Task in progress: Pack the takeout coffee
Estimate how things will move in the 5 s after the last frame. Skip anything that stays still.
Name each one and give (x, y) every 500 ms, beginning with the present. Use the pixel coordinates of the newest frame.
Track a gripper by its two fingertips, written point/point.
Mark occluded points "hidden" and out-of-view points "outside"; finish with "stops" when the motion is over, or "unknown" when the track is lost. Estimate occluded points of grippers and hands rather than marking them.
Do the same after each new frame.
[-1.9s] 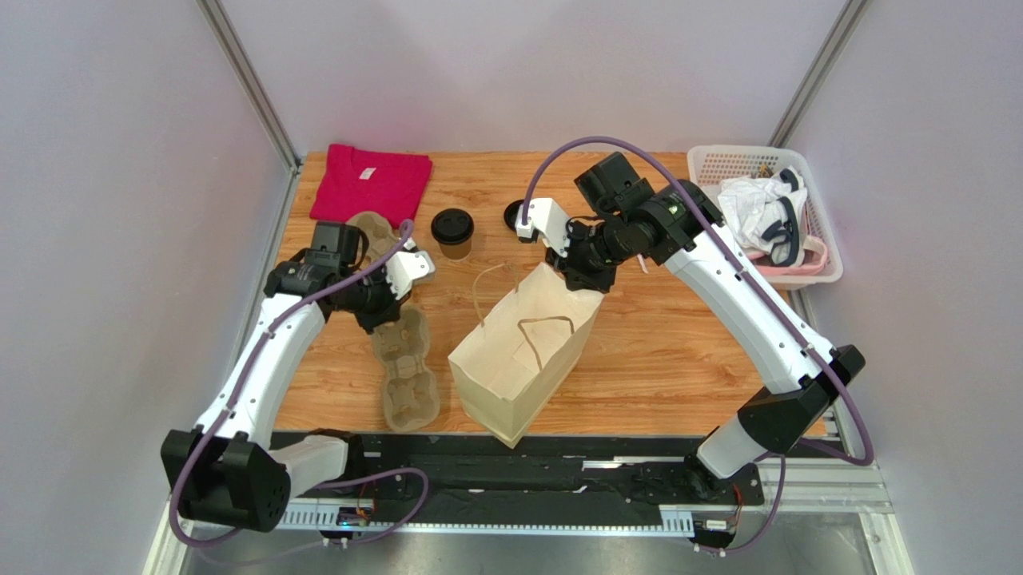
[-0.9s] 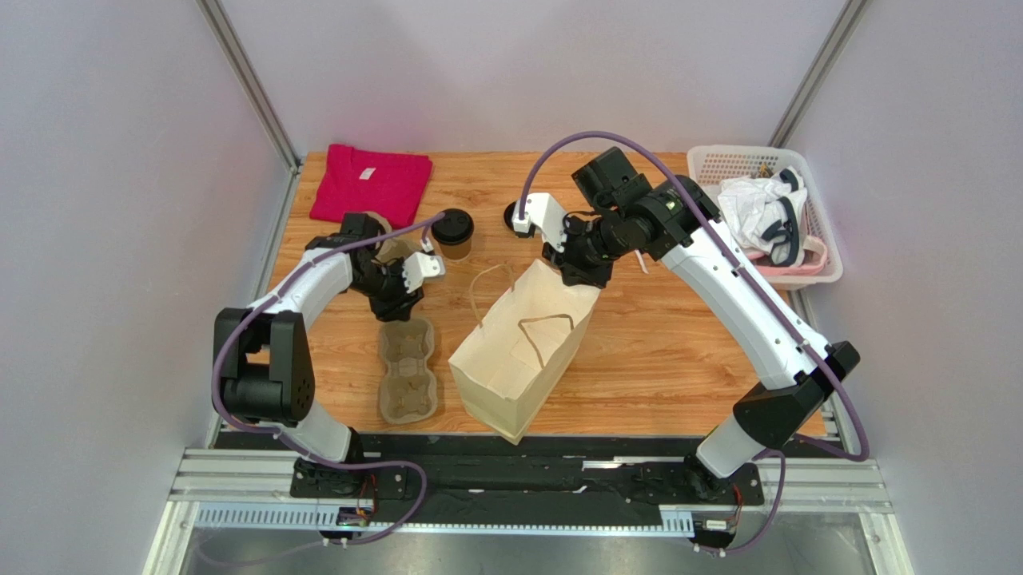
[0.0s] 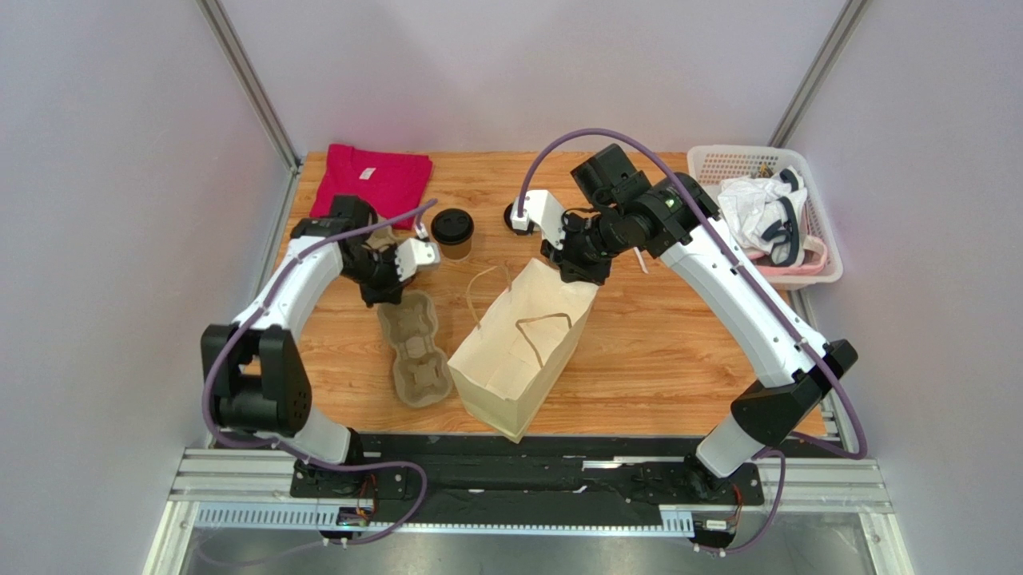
brown paper bag: (523, 348) (523, 347) (527, 342) (533, 333) (530, 324) (526, 324) (525, 334) (515, 342) (518, 354) (519, 359) (507, 362)
cardboard cup carrier: (414, 348) (397, 174) (420, 226) (456, 254) (469, 226) (506, 288) (520, 324) (515, 346) (516, 357) (516, 361) (505, 364)
robot's left gripper: (399, 301)/(399, 301) (336, 153)/(336, 153) (347, 196)/(347, 196) (410, 223)/(410, 223) (411, 189)/(411, 189) (469, 244)/(469, 244) (511, 298)/(511, 298) (510, 322)/(510, 322) (507, 334)/(507, 334) (509, 333)/(509, 333) (485, 324)/(485, 324)
robot's right gripper: (566, 278)/(566, 278) (568, 278)/(568, 278) (576, 275)/(576, 275) (579, 265)/(579, 265) (580, 265)/(580, 265) (576, 264)/(576, 264) (543, 259)/(543, 259) (528, 269)/(528, 269) (526, 287)/(526, 287) (527, 296)/(527, 296) (537, 298)/(537, 298)

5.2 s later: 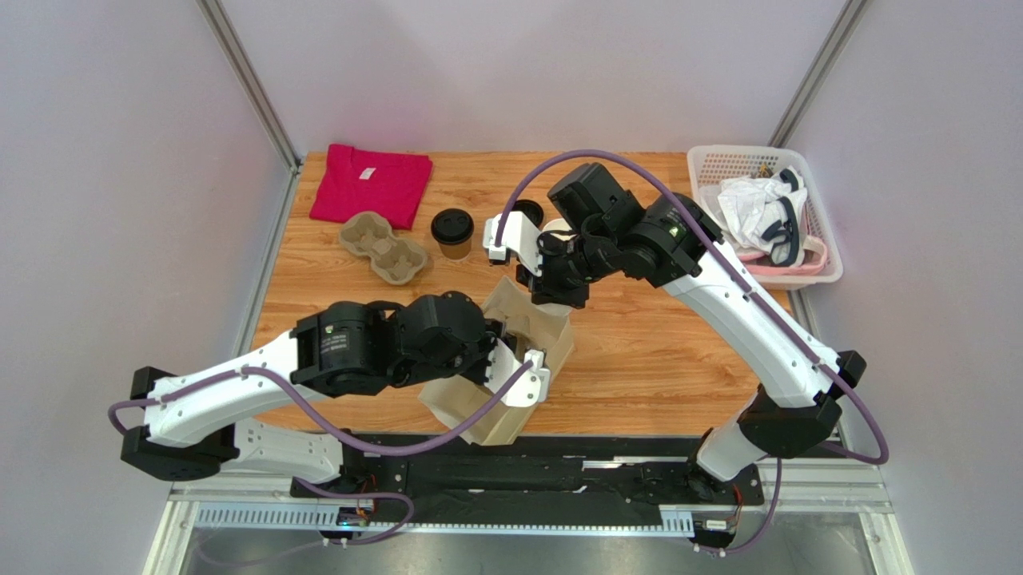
brown paper bag: (502, 363) (502, 372) (505, 372) (502, 369) (505, 369) (506, 371) (513, 371) (518, 369) (522, 362) (524, 356) (529, 351)
cardboard cup carrier: (500, 366) (503, 372) (507, 372) (505, 372) (507, 373) (508, 375) (515, 379) (522, 375) (527, 368) (528, 360) (531, 354)
robot's left gripper: (497, 327)/(497, 327) (511, 343)/(511, 343) (510, 338)/(510, 338) (510, 344)/(510, 344) (515, 330)/(510, 348) (520, 318)/(513, 348) (522, 304)/(516, 338) (504, 285)/(503, 324) (437, 210)/(461, 255) (454, 292)/(471, 334) (437, 269)/(462, 303)
robot's right gripper: (535, 300)/(535, 300) (532, 304)/(532, 304) (533, 308)/(533, 308) (533, 310)/(533, 310) (535, 311)/(535, 311) (533, 310)/(533, 310) (546, 312)/(546, 312) (558, 316)/(558, 316) (573, 314)/(574, 312) (562, 291)/(573, 259) (569, 284)/(569, 284)

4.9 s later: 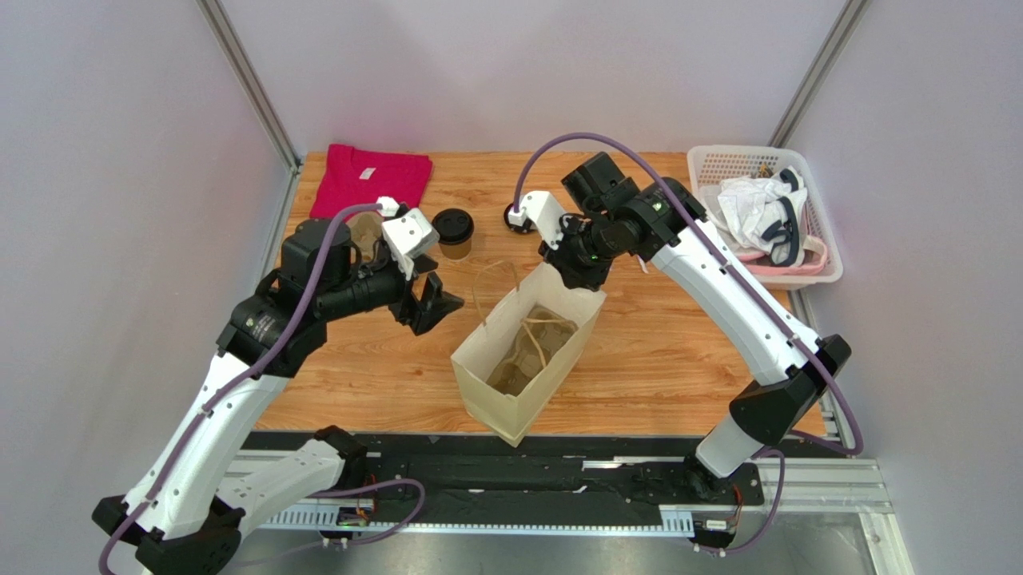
brown paper bag: (526, 351) (549, 347) (539, 335) (540, 334) (539, 334) (540, 334) (544, 337) (545, 335) (545, 334) (549, 337) (557, 350)
cardboard cup carrier: (529, 355) (543, 349) (544, 338) (545, 337) (545, 337) (545, 337) (548, 340) (548, 340) (550, 340) (554, 343) (558, 352)
robot's left gripper: (440, 266)/(464, 302) (446, 263)/(469, 295) (456, 258)/(477, 288) (467, 246)/(487, 283) (493, 258)/(507, 279) (521, 269)/(521, 269) (533, 280)/(533, 280) (520, 278)/(520, 278) (470, 241)/(489, 268) (518, 264)/(518, 265) (568, 282)/(568, 282)
robot's right gripper: (569, 284)/(569, 284) (580, 293)/(580, 293) (569, 224)/(577, 205) (556, 241)/(556, 238) (563, 285)/(563, 285) (552, 304)/(552, 304) (560, 252)/(559, 250) (572, 268)/(570, 225) (567, 255)/(567, 255) (582, 265)/(582, 265) (599, 287)/(599, 287)

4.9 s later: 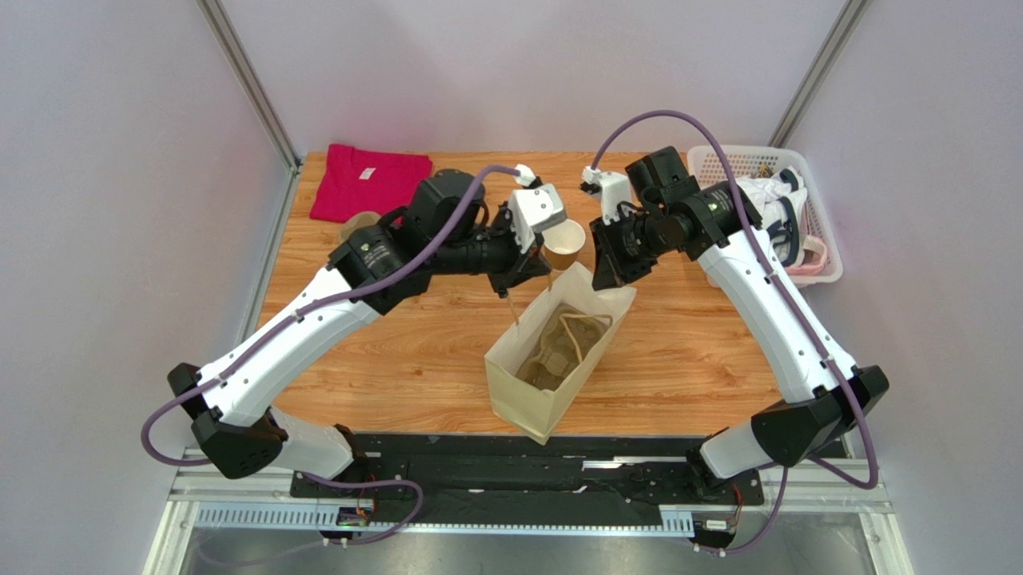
robot's left gripper: (552, 270)/(552, 270) (568, 306)/(568, 306) (565, 329)/(565, 329) (556, 344)/(556, 344) (553, 348)/(553, 348) (539, 362)/(539, 362) (526, 369)/(526, 369) (511, 380)/(511, 380) (502, 384)/(502, 384) (500, 385)/(500, 385) (511, 372)/(512, 375)

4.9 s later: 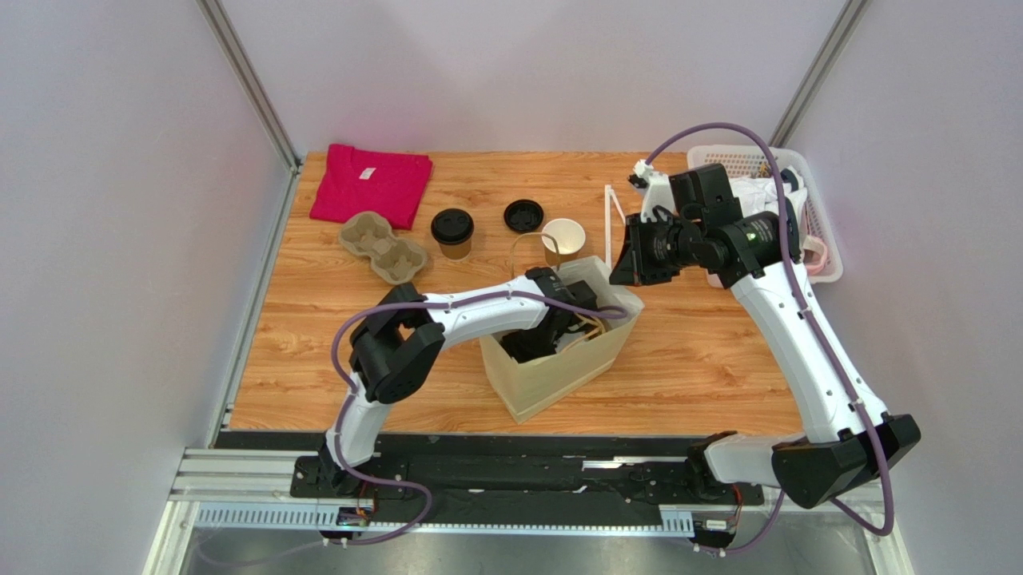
robot's left gripper: (504, 378)/(505, 381) (529, 350)/(531, 357) (535, 356)/(538, 362) (511, 372)/(511, 372) (503, 363)/(506, 373) (537, 316)/(546, 341) (556, 318)/(568, 348) (545, 335)/(552, 359) (544, 323)/(552, 348) (555, 280)/(568, 312) (533, 237)/(555, 278)

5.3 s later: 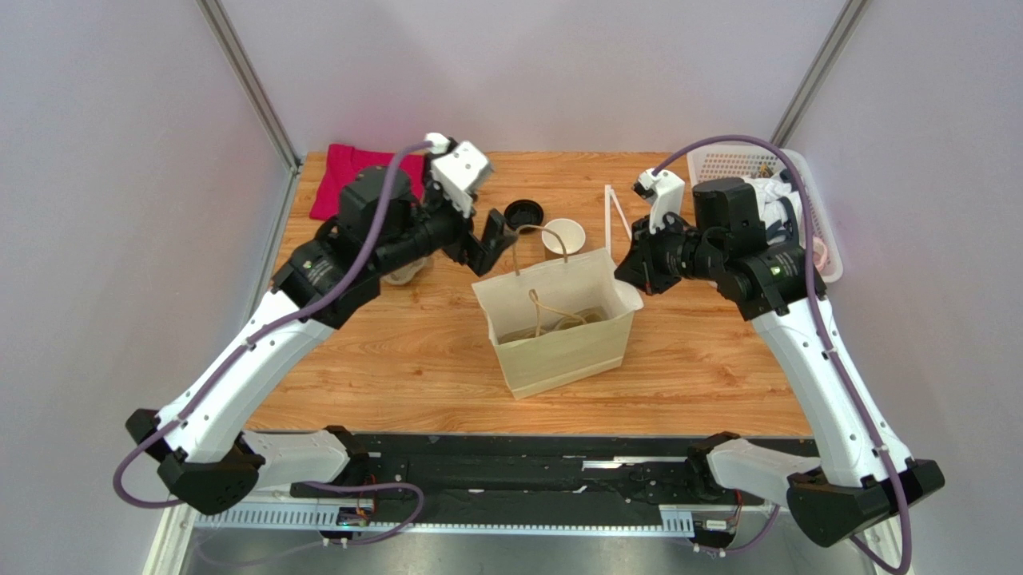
brown paper bag: (558, 323) (565, 335) (565, 333) (574, 337) (595, 356) stops
cardboard cup carrier: (559, 342) (571, 336) (568, 331) (575, 351) (595, 375) stops
robot's left gripper: (479, 199)/(517, 235) (443, 238)/(480, 270) (458, 273)/(485, 311) (449, 246)/(483, 273) (435, 202)/(473, 220) (419, 203)/(455, 219) (433, 208)/(465, 226) (437, 211)/(467, 228) stops
robot's right gripper: (617, 273)/(617, 273) (619, 287)/(619, 287) (615, 285)/(615, 285) (635, 298)/(635, 298) (646, 318)/(659, 302) (639, 327)/(675, 288) stops

